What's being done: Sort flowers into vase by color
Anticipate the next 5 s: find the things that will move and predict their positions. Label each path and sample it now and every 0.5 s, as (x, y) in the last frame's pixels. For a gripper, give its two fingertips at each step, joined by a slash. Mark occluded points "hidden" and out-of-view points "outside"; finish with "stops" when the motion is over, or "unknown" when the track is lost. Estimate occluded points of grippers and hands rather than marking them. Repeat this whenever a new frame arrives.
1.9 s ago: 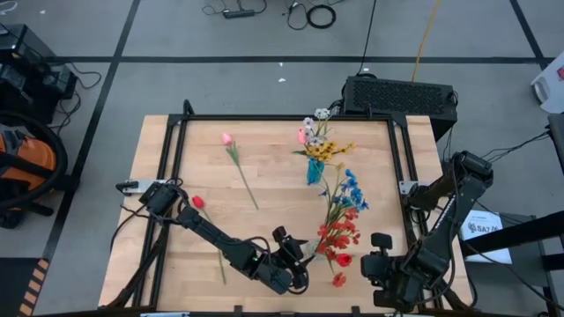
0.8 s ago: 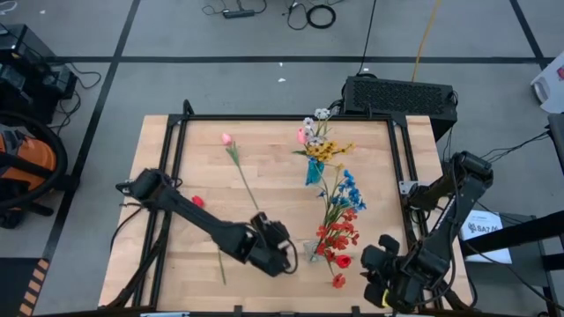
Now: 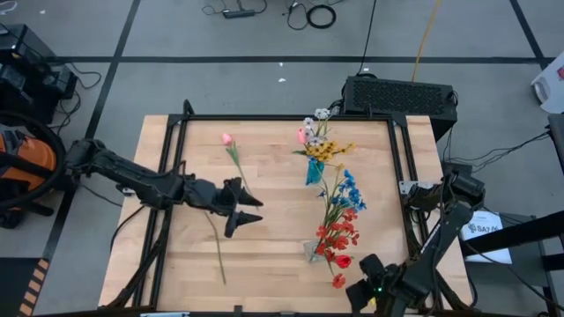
blue flower sprig: (338, 201) (338, 201) (338, 201) (338, 201) (338, 201) (338, 203) (339, 207) (339, 212) (330, 211) (318, 211) (313, 218)
robot's left gripper: (263, 205)/(262, 219) (283, 213)/(281, 227) (311, 221)/(308, 234) (322, 222)/(320, 235) (327, 221)/(325, 234) (330, 221)/(329, 227) (330, 222)/(330, 223) (330, 228)/(330, 228) (326, 233)/(326, 233) (314, 231)/(314, 231) (311, 236)/(311, 236)

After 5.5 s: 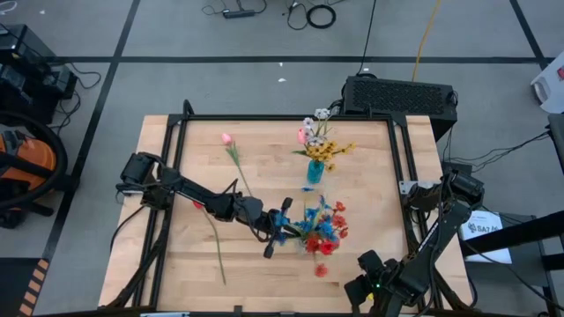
red tulip: (212, 232) (212, 232) (212, 232) (212, 232) (212, 232) (212, 232) (212, 232) (212, 232) (211, 233) (241, 197) (260, 187)
robot's left gripper: (305, 239)/(305, 239) (305, 240)/(303, 245) (303, 231)/(299, 242) (281, 219)/(279, 230) (264, 200)/(266, 209) (246, 191)/(253, 195) (212, 215)/(220, 214) (211, 227)/(217, 224) (211, 225)/(211, 225) (247, 193)/(247, 193) (265, 199)/(265, 199)
robot's right gripper: (357, 283)/(362, 280) (357, 281)/(362, 279) (354, 277)/(359, 275) (354, 267)/(359, 266) (355, 237)/(359, 236) (361, 210)/(364, 208) (363, 205)/(365, 202) stops

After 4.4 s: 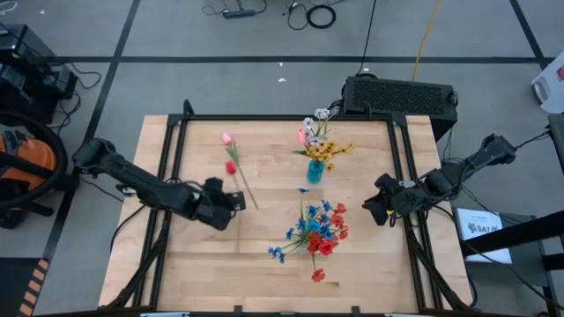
red tulip: (237, 199) (256, 189) (263, 195) (262, 211) (260, 219) (247, 248) (256, 280) (292, 273) (302, 256) (302, 249) (301, 250)
robot's left gripper: (240, 199)/(241, 199) (264, 201)/(264, 201) (262, 195)/(262, 195) (273, 220)/(273, 220) (279, 227)/(279, 227) (259, 255)/(259, 255) (270, 293)/(270, 293) (302, 276)/(302, 276) (312, 258)/(312, 258) (305, 251)/(305, 251) (308, 253)/(308, 253)

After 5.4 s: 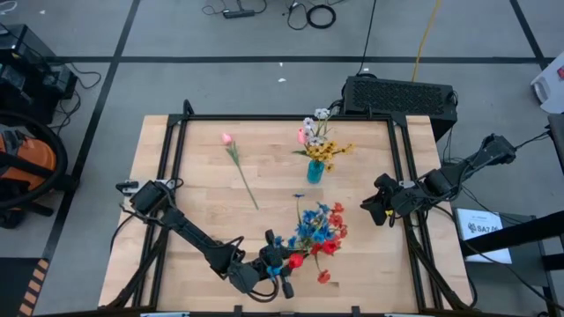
pink tulip: (238, 165) (238, 165) (238, 165) (238, 165) (238, 165) (238, 165) (238, 165) (238, 165) (237, 165) (237, 147) (246, 107)
robot's left gripper: (308, 252)/(309, 254) (306, 249)/(309, 258) (292, 267)/(295, 277) (256, 257)/(261, 265) (252, 210)/(259, 217) (255, 158)/(256, 158) (241, 166)/(242, 166) (231, 165)/(239, 164) (234, 166)/(240, 165) (237, 152)/(238, 152) (252, 110)/(252, 110)
robot's right gripper: (361, 206)/(363, 203) (361, 206)/(363, 203) (361, 206)/(363, 203) (361, 206)/(363, 203) (360, 207)/(362, 204) (359, 204)/(361, 201) (358, 203)/(361, 200) (356, 198)/(359, 196) (356, 197)/(359, 195) (356, 197)/(359, 195) (354, 192)/(356, 191)

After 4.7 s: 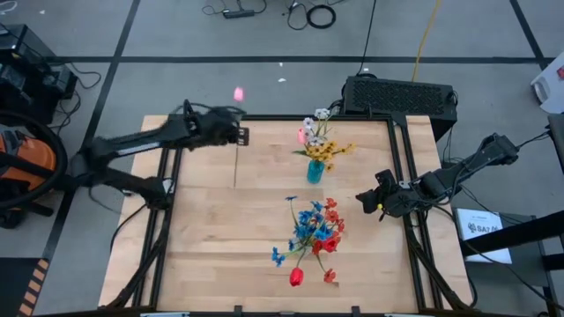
pink tulip: (237, 130) (251, 92) (307, 104) (318, 112) (328, 120) (346, 121) (373, 112) (388, 114) (386, 132) (384, 151) (375, 162)
robot's left gripper: (239, 133)/(239, 133) (257, 102)/(257, 102) (309, 119)/(309, 119) (333, 139)/(333, 139) (333, 142)/(333, 142) (333, 142)/(333, 142) (331, 131)/(331, 140) (288, 96)/(290, 105) (291, 120)/(295, 128) (271, 126)/(275, 131) (271, 123)/(275, 130)
robot's right gripper: (356, 196)/(359, 195) (359, 178)/(361, 176) (373, 145)/(374, 140) (350, 143)/(352, 136) (333, 143)/(337, 129) (325, 137)/(328, 129) (330, 129)/(331, 129) (388, 118)/(388, 118) (365, 155)/(365, 155) (375, 151)/(375, 151) (370, 163)/(370, 163)

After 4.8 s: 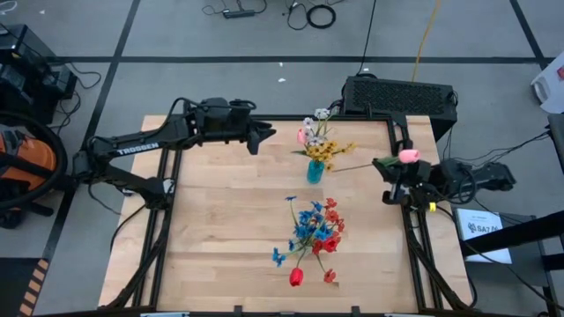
pink tulip: (382, 162) (365, 163) (351, 160) (345, 155) (352, 144) (353, 117) (343, 111) (346, 110) (343, 115) (345, 112) (347, 111)
blue vase with flowers: (317, 156) (317, 156) (306, 144) (292, 128) stops
robot's left gripper: (271, 125)/(275, 130) (271, 123)/(275, 130) (270, 129)/(273, 137) (269, 133)/(272, 141) (270, 131)/(273, 139) (260, 129)/(264, 136) (264, 136)/(267, 144) (274, 140)/(277, 150) (272, 137)/(278, 150) (270, 139)/(277, 156) (273, 142)/(279, 160)
robot's right gripper: (373, 160)/(373, 160) (359, 161)/(359, 161) (336, 159)/(336, 159) (334, 155)/(334, 155) (340, 149)/(340, 149) (347, 122)/(347, 122) (337, 119)/(337, 119) (342, 117)/(342, 117) (340, 123)/(340, 123) (341, 121)/(341, 121) (343, 118)/(343, 118)

